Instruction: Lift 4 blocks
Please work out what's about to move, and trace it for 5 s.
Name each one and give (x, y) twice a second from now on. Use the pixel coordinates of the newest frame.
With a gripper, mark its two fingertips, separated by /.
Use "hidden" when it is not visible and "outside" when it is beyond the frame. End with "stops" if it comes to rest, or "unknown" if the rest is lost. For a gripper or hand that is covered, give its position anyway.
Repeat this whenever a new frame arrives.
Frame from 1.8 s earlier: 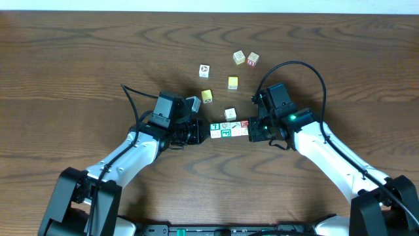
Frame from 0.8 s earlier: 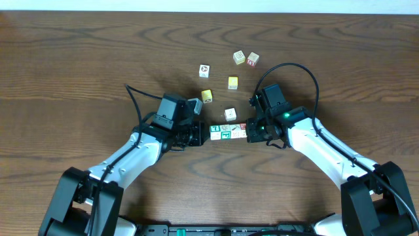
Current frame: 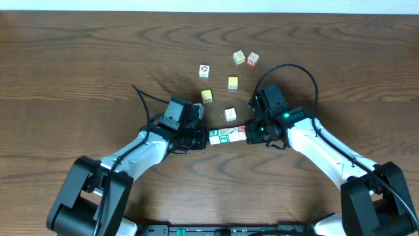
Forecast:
red M block: (244, 133) (244, 136) (243, 137) (241, 140) stops
robot's left gripper: (209, 140)/(210, 140) (209, 140)/(209, 140) (208, 140)/(209, 140) (206, 144)/(207, 144) (205, 144)/(206, 144) (196, 135)/(198, 135) (170, 110)/(179, 108) (146, 87)/(164, 87) (132, 99)/(158, 100) (131, 97)/(157, 98) (104, 109)/(134, 112)
robot's right gripper: (249, 134)/(249, 134) (249, 136)/(249, 136) (249, 139)/(249, 139) (246, 143)/(246, 143) (248, 145)/(248, 145) (253, 133)/(254, 133) (254, 100)/(275, 99) (248, 86)/(279, 81) stops

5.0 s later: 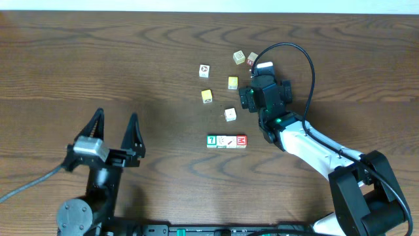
robot's left gripper: (104, 109)/(134, 112) (103, 122)/(132, 125) (111, 128)/(137, 127) (113, 136)/(136, 132) stops
robot's right gripper: (248, 86)/(279, 81) (248, 86)/(279, 81) (248, 86)/(279, 81) (248, 86)/(279, 81) (248, 86)/(279, 81) (249, 90)/(280, 85) (278, 94)/(318, 89) (318, 112)/(363, 112) (327, 124)/(374, 121) (311, 129)/(353, 125) (298, 134)/(334, 130)

